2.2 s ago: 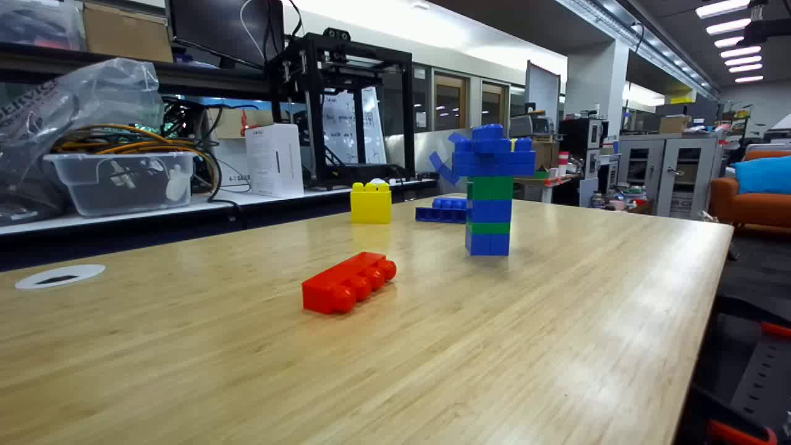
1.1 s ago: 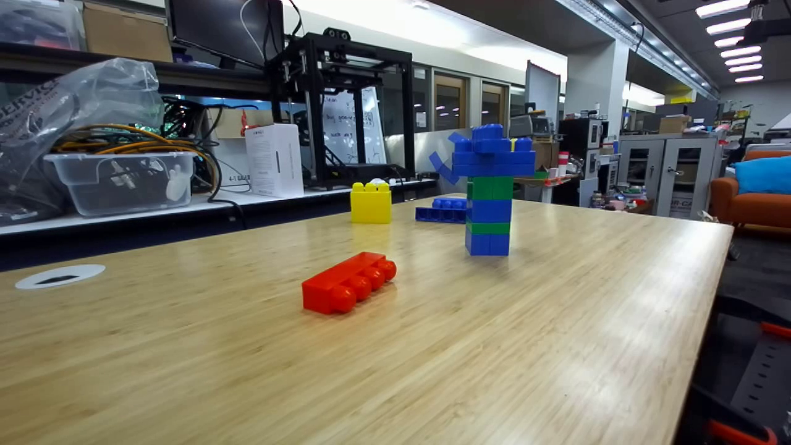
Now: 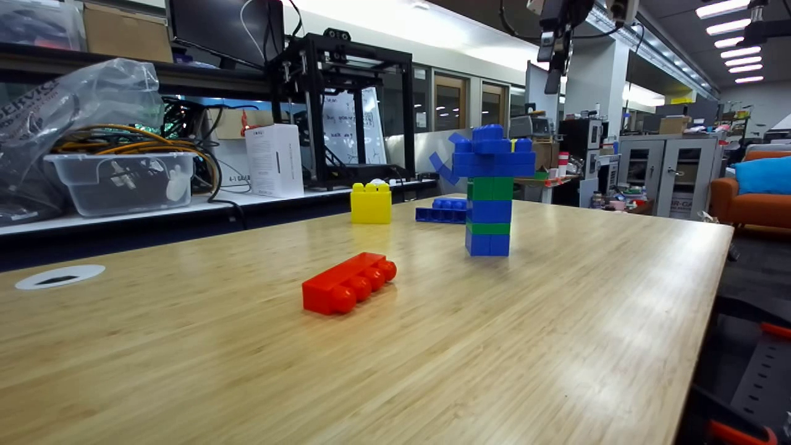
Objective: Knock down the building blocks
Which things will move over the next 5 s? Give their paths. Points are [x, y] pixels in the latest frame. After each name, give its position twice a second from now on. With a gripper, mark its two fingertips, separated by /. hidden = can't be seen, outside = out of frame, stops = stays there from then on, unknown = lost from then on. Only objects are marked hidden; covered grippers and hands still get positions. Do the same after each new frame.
gripper: [550, 90]/[544, 61] [538, 129]/[543, 98] [526, 140]/[534, 109] [520, 144]/[525, 115] [519, 145]/[525, 115] [513, 168]/[518, 139] [517, 155]/[526, 114] [510, 162]/[517, 118] [506, 167]/[510, 123] [517, 174]/[520, 129] [513, 190]/[516, 145]

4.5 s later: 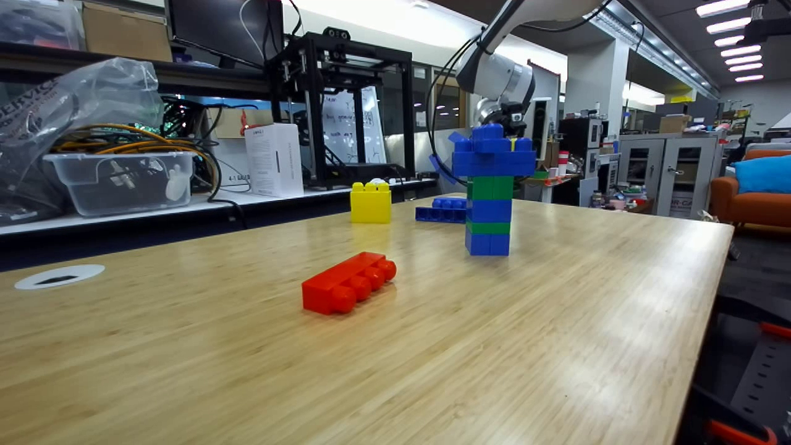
gripper: [517, 175]/[520, 130] [513, 190]/[516, 146] [521, 183]/[524, 136] [534, 166]/[538, 116] [546, 169]/[548, 113] [555, 172]/[556, 115] [549, 175]/[550, 118] [538, 181]/[538, 126] [532, 181]/[532, 125] [526, 180]/[526, 125] [525, 176]/[525, 137]

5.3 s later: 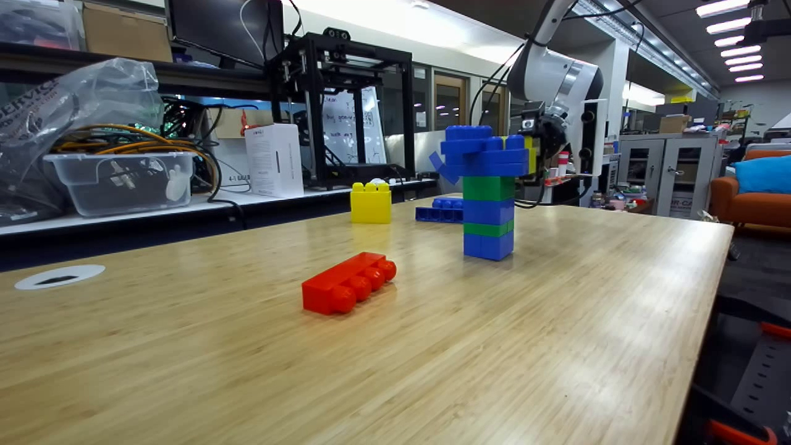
blue, green and yellow block assembly: [487, 161] [499, 175] [512, 189] [521, 208] [529, 230] [530, 231] [531, 232] [533, 234] [539, 240] [544, 245] [544, 245]
blue block stack with green stripe: [488, 230] [493, 223] [497, 217] [495, 217] [488, 221] [489, 221] [489, 221] [492, 222] [499, 224] stops
gripper: [525, 176]/[525, 137] [517, 147]/[520, 110] [514, 146]/[517, 116] [512, 195]/[511, 179] [515, 201]/[512, 189] [518, 204]/[513, 192] [522, 210]/[517, 197] [521, 213]/[516, 200] [527, 230]/[525, 214] [525, 227]/[522, 212] [506, 204]/[500, 196]

